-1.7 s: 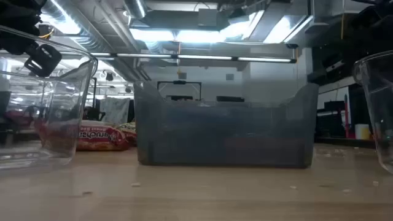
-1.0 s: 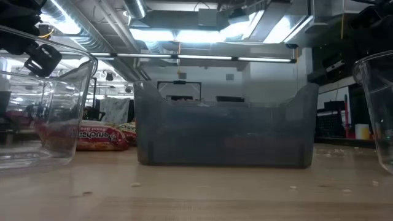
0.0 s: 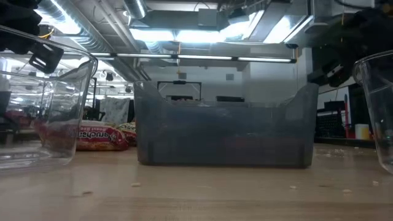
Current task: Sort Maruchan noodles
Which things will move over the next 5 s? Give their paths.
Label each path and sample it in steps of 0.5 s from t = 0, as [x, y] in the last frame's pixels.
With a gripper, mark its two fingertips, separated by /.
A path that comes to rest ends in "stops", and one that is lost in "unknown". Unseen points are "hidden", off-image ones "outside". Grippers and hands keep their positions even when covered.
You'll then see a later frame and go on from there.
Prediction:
robot's left gripper: [38, 16]/[35, 13] [82, 9]/[81, 8] [85, 6]/[84, 4] [83, 2]/outside [87, 11]/[83, 2] [88, 14]/[84, 5] [90, 23]/[88, 15] [91, 29]/[89, 22] stops
robot's right gripper: [335, 29]/[328, 37] [302, 30]/[300, 36] [292, 53]/[289, 60] [287, 125]/[280, 121] [282, 140]/[281, 131] [279, 122]/[279, 122] [278, 51]/[278, 51] [304, 108]/[298, 101] [299, 137]/[294, 125] [294, 148]/[291, 139] [286, 138]/[286, 137]

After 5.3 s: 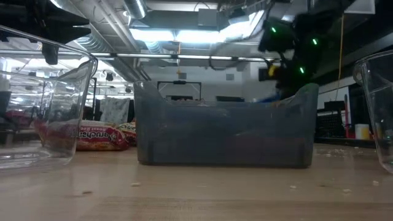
blue and orange snack bag: [276, 112] [292, 26] hidden hidden hidden hidden hidden [391, 135] stops
robot's right gripper: [275, 118]/[275, 117] [298, 29]/[297, 31] outside outside outside outside outside outside outside [267, 29]/[280, 41] [213, 90]/[235, 99]

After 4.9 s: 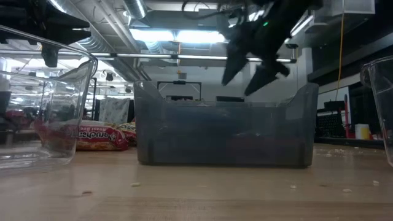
blue and white snack bag: hidden hidden hidden hidden [229, 93] [254, 77] [296, 50] [335, 42] [374, 39] [381, 47] [379, 58]
robot's left gripper: [91, 32]/[90, 25] [91, 32]/[90, 25] [91, 33]/[90, 25] [91, 33]/[90, 25] [91, 33]/[90, 25] [91, 33]/[89, 25] [91, 33]/[90, 26] [91, 34]/[90, 27] [91, 37]/[90, 31] stops
robot's right gripper: [220, 83]/[242, 92] [205, 109]/[229, 118] [208, 123]/[224, 130] [215, 122]/[216, 122] [225, 79]/[225, 79] [244, 51]/[244, 51] [289, 19]/[289, 19] outside outside outside outside

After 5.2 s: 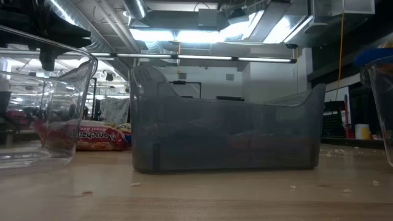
blue and white snack bag: [379, 63] [384, 90] [388, 117] [389, 124] [389, 127] stops
robot's right gripper: outside outside outside outside [287, 9]/[295, 21] [213, 82]/[235, 95] [196, 119]/[218, 132] [203, 123]/[209, 126] [203, 103]/[203, 103] [201, 71]/[201, 71] [190, 58]/[190, 58]

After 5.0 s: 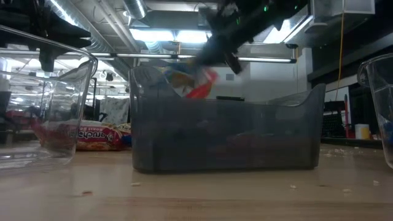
blue, yellow and red snack bag: [183, 80] [187, 56] [190, 32] [193, 12] hidden hidden hidden hidden hidden hidden hidden
robot's right gripper: [190, 58]/[190, 58] [191, 59]/[191, 59] [191, 50]/[191, 50] outside outside outside outside outside outside outside outside

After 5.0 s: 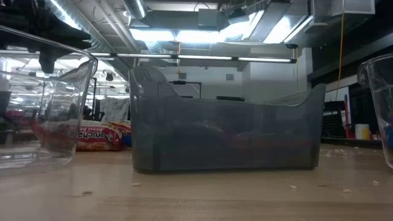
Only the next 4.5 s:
robot's left gripper: [91, 43]/[91, 37] [91, 44]/[91, 38] [91, 44]/[91, 38] [91, 46]/[91, 39] [91, 47]/[91, 40] [91, 47]/[91, 39] [94, 10]/[94, 0] [115, 10]/[115, 2] [141, 62]/[143, 57] [156, 93]/[151, 89]
robot's right gripper: outside outside outside/[329, 4] [222, 43]/[220, 48] [194, 90]/[188, 87] [194, 95]/[185, 92] [185, 18]/[179, 22] [203, 3]/[195, 9] [204, 2]/[198, 10] [215, 8]/[208, 16]

